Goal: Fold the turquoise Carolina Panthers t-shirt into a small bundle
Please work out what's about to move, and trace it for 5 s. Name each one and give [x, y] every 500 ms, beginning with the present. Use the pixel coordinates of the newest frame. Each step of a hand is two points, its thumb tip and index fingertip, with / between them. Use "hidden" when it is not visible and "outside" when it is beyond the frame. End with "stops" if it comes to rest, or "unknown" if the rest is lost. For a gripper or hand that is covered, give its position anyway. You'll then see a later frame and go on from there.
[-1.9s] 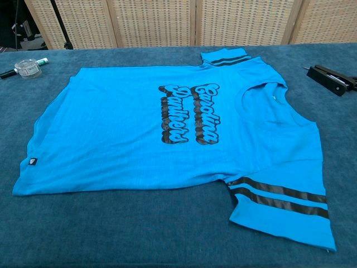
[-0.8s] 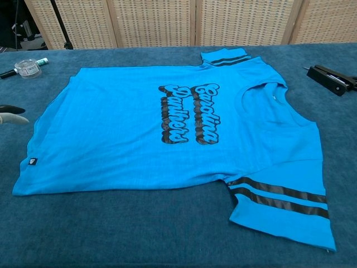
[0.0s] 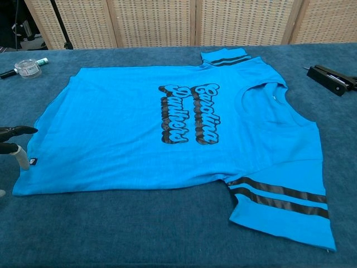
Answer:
left robot hand: [5, 193]/[27, 170] [16, 196]/[36, 173] [23, 198]/[42, 175] [26, 195]/[41, 178] [27, 181]/[37, 171] [31, 163]/[36, 161] [36, 147]/[41, 144] [39, 136]/[44, 133] [42, 132]/[48, 129] [41, 130]/[46, 126] [43, 129]/[49, 125]
right robot hand: outside outside outside outside outside outside outside outside [356, 211]/[330, 183] [356, 231]/[318, 201] [356, 239]/[319, 212]

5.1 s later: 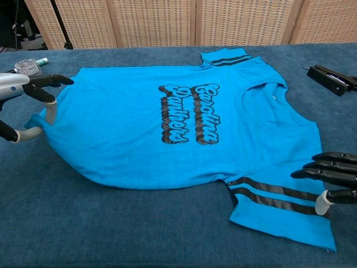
left robot hand: [44, 128]/[49, 125] [44, 127]/[50, 123] [42, 123]/[47, 120] [40, 122]/[45, 118] [39, 120]/[43, 117] [38, 119]/[43, 116] [37, 117]/[42, 113] [36, 116]/[41, 112] [35, 115]/[40, 112] [33, 114]/[37, 110] [29, 111]/[33, 108]
right robot hand: [356, 241]/[320, 214] [356, 243]/[313, 217] [356, 245]/[306, 219] [354, 245]/[300, 219] [342, 242]/[292, 217] [332, 240]/[283, 215] [322, 237]/[281, 216] [314, 233]/[280, 214] [294, 209]/[279, 214] [292, 196]/[289, 212] [301, 185]/[298, 200]

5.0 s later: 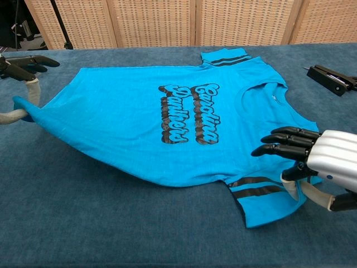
turquoise Carolina Panthers t-shirt: [186, 128] [182, 123] [184, 136] [188, 150] [188, 157] [186, 165] [184, 177] [184, 186] [184, 189] [185, 182] [185, 166]
left robot hand: [29, 111]/[33, 108] [12, 111]/[16, 108] [0, 128]/[0, 125] [0, 148]/[0, 144] [0, 160]/[0, 157] [0, 180]/[0, 176] [0, 203]/[0, 200] [0, 219]/[0, 215] [0, 218]/[0, 214] [0, 193]/[0, 189] [0, 153]/[0, 149]
right robot hand: [301, 185]/[298, 200] [322, 166]/[316, 183] [345, 201]/[344, 220] [356, 230]/[356, 249] [356, 253]/[356, 267] [356, 265]/[356, 267] [356, 267]/[356, 267] [356, 267]/[356, 267] [356, 267]/[356, 267] [356, 232]/[356, 240] [356, 149]/[356, 167]

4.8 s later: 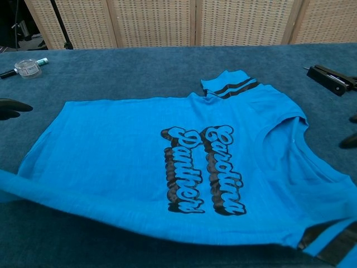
turquoise Carolina Panthers t-shirt: [187, 173] [183, 155] [182, 140] [182, 130] [181, 124] [181, 123] [181, 122] [181, 119] [182, 120] [182, 118] [174, 123]
left robot hand: [0, 168]/[0, 164] [0, 130]/[1, 125] [22, 92]/[27, 88] [32, 79]/[36, 75] [43, 76]/[46, 72] [56, 81]/[59, 77] [65, 89]/[67, 84] [69, 94]/[71, 89] [72, 91]/[77, 66] [66, 81]/[74, 45] [60, 76]/[68, 40]
right robot hand: [356, 179]/[356, 198] [356, 103]/[356, 120] [334, 60]/[324, 81] [291, 40]/[281, 50] [265, 30]/[256, 35] [251, 32]/[244, 35] [247, 33]/[241, 35] [248, 35]/[242, 36] [248, 35]/[243, 37] [249, 29]/[244, 31] [243, 48]/[239, 19]

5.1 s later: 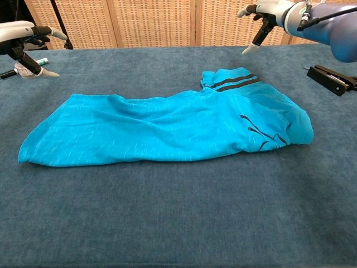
left robot hand: [60, 75]/[67, 39] [56, 80]/[69, 41] [16, 113]/[35, 69] [0, 143]/[27, 96] [1, 170]/[37, 119] [25, 173]/[55, 125] [32, 168]/[60, 120] [36, 162]/[63, 115] [36, 157]/[65, 110] [36, 158]/[59, 129] [35, 158]/[43, 147]
right robot hand: [242, 54]/[238, 16] [252, 42]/[251, 0] [325, 51]/[327, 4] outside outside outside outside outside outside outside outside

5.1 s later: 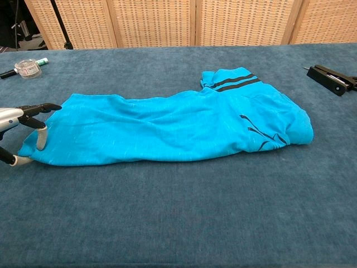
turquoise Carolina Panthers t-shirt: [172, 125] [171, 124] [166, 122] [141, 126] [109, 128] [68, 130] [40, 135] [47, 137] [62, 136] [77, 137] [87, 138]
left robot hand: [35, 159]/[40, 150] [32, 154]/[38, 148] [14, 151]/[20, 145] outside outside outside outside outside [11, 70]/[12, 64] [64, 107]/[73, 104] [99, 133]/[111, 132]

